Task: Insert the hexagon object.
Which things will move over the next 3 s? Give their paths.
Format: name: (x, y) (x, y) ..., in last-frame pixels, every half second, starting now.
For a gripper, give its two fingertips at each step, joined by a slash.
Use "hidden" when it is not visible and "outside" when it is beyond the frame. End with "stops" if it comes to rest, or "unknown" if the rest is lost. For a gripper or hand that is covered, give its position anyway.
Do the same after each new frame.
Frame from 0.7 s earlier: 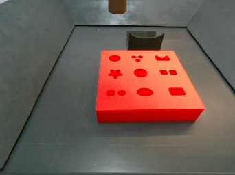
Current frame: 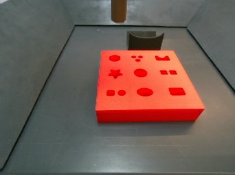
brown hexagonal peg: (119, 1) (118, 17) (118, 28) (117, 37) (115, 42) (111, 43) (110, 45)
robot gripper: outside (110, 14)/(126, 11) (112, 25)/(126, 22) (111, 35)/(125, 32) (108, 40)/(122, 35) (104, 41)/(118, 37) (103, 45)/(117, 41)

